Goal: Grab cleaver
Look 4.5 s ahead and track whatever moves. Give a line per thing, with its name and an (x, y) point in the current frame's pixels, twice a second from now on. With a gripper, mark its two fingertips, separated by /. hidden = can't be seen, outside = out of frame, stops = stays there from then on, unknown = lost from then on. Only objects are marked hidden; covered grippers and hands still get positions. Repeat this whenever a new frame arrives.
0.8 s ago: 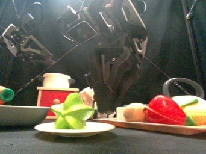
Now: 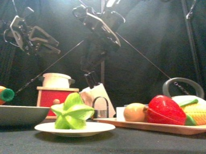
left gripper: (58, 44)/(60, 52) (69, 52)/(68, 59) (80, 60)/(77, 66) (92, 73)/(86, 77) (91, 71)/(85, 73) (89, 70)/(83, 71) (88, 72)/(81, 73) (88, 75)/(80, 76) (89, 76)/(82, 78) (90, 77)/(83, 80)
right gripper: (83, 70)/(88, 72) (92, 74)/(95, 77) (102, 78)/(103, 81) (107, 86)/(108, 88) (107, 89)/(109, 90) (107, 91)/(109, 92) (107, 92)/(109, 94) (106, 92)/(108, 93) stops

